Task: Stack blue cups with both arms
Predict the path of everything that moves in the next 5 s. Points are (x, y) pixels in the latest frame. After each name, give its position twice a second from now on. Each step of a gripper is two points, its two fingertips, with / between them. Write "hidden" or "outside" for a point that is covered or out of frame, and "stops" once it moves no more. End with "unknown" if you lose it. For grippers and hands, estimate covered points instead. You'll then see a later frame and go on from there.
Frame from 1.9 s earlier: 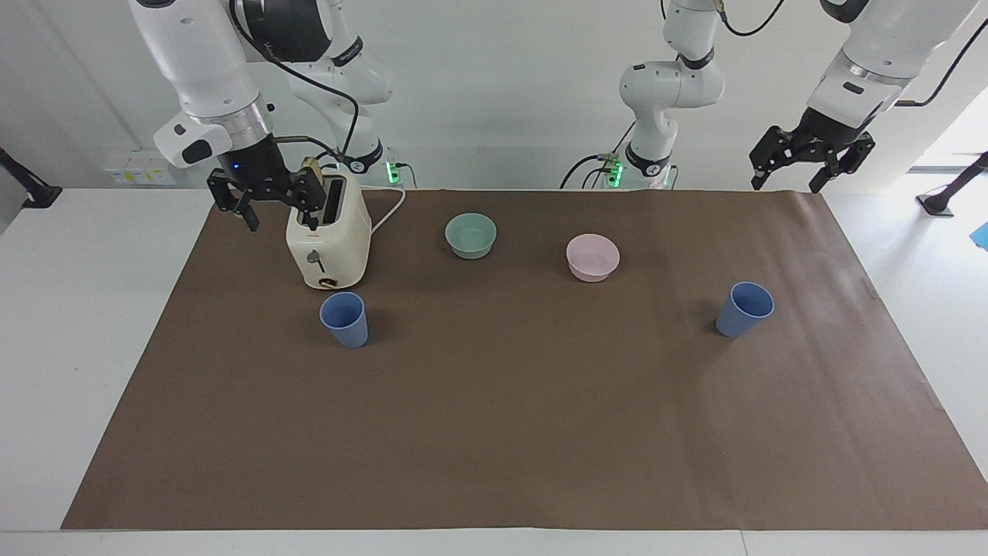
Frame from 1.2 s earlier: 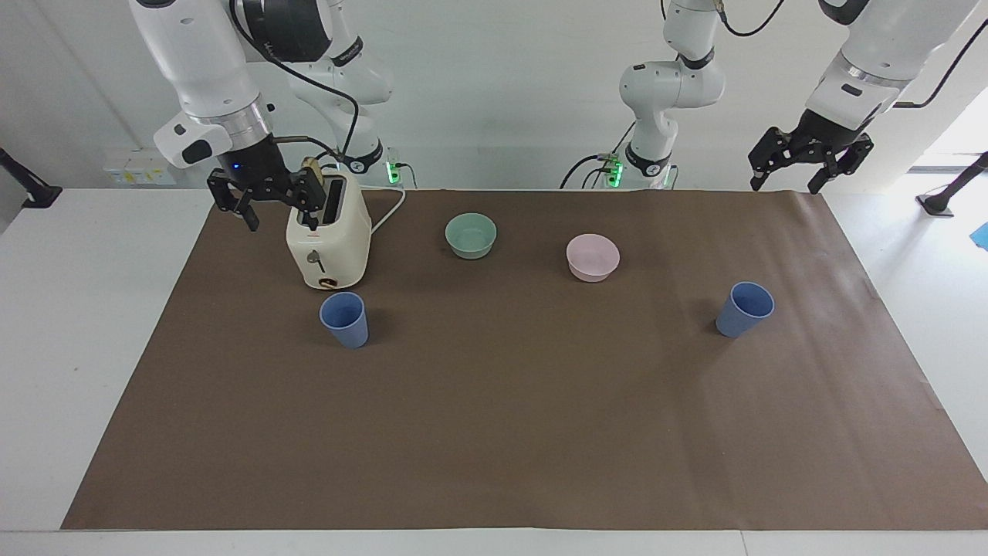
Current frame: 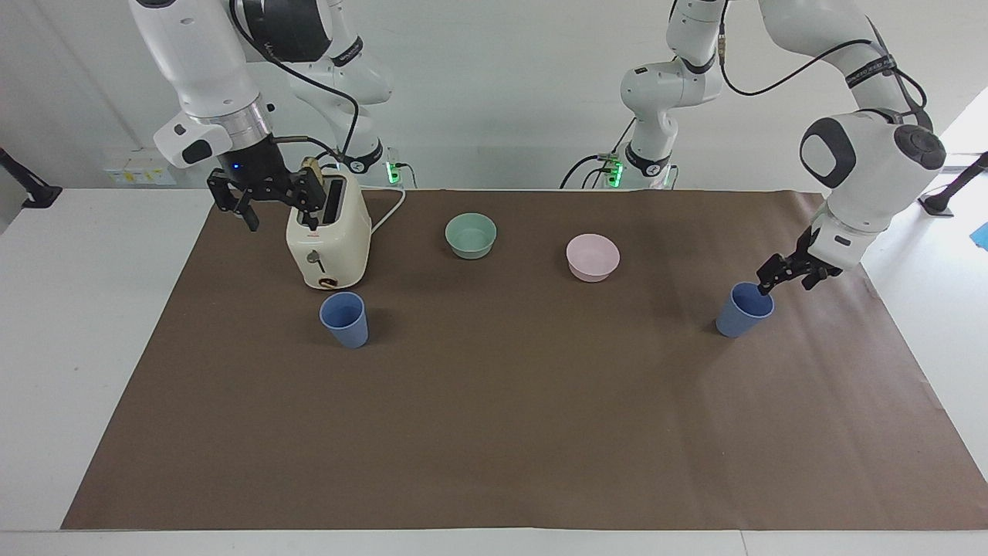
blue cup: (744, 309) (744, 309) (744, 309) (737, 312) (683, 312) (572, 315) (531, 323) stops
robot's left gripper: (765, 293)/(806, 287) (750, 305)/(789, 300) (758, 307)/(773, 305) (785, 306)/(786, 306) (705, 304)/(707, 304) (572, 311)/(574, 310) (548, 318)/(549, 317) (537, 321)/(557, 316) (554, 320)/(592, 308) (655, 293)/(696, 283) (718, 277)/(764, 278)

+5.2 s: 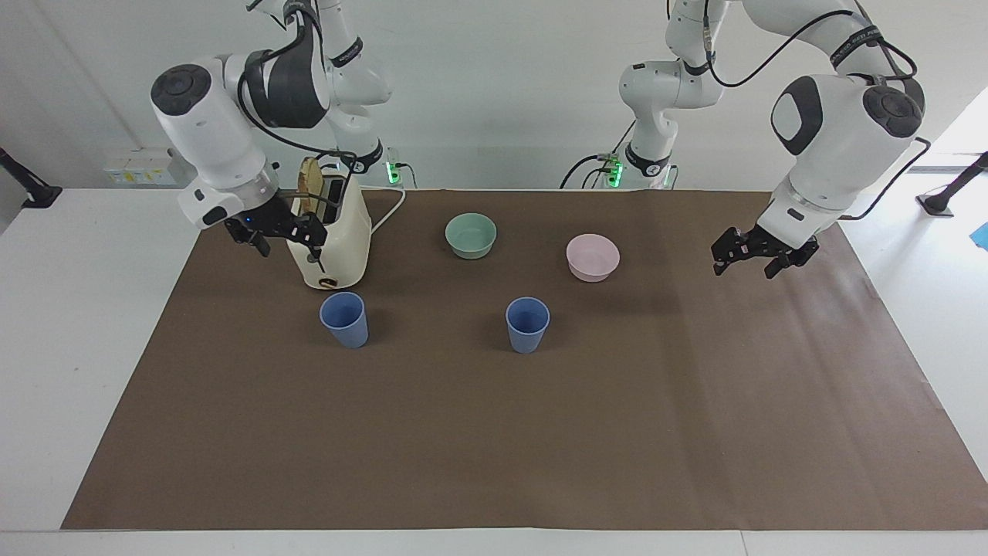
blue cup: (344, 318) (344, 318) (344, 318) (344, 320) (345, 321) (367, 301) (451, 271) (512, 251) (528, 270) (526, 286) (526, 293)
robot's left gripper: (721, 272)/(769, 274) (740, 228)/(793, 230) (751, 202)/(806, 206) (752, 190)/(807, 194) stops
robot's right gripper: (269, 253)/(316, 255) (286, 298)/(329, 300) (299, 321)/(341, 322) (316, 324)/(332, 325) (326, 322)/(328, 322) (343, 301)/(346, 301) (429, 268)/(432, 268) (492, 248)/(495, 248) (506, 270)/(509, 270) (504, 288)/(507, 287) (503, 292)/(506, 292)

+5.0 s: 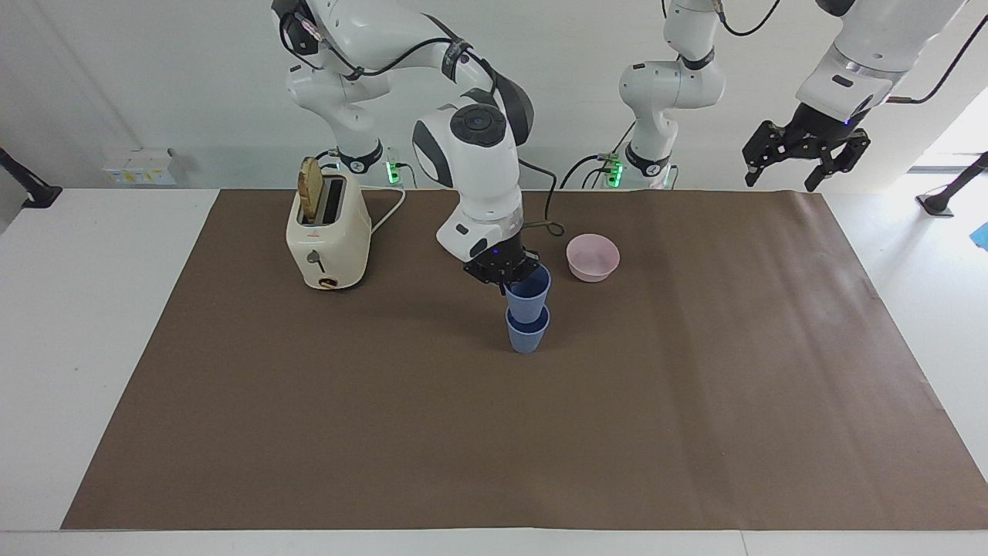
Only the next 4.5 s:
blue cup: (526, 293) (529, 302) (528, 307) (528, 317) stops
robot's right gripper: (503, 292)/(506, 292) (506, 301)/(509, 301) (506, 307)/(508, 307) (496, 308)/(517, 307) (480, 306)/(527, 305) (421, 296)/(471, 297) (343, 255)/(398, 252) (285, 209)/(343, 207) (259, 192)/(318, 189) (259, 189)/(318, 188)

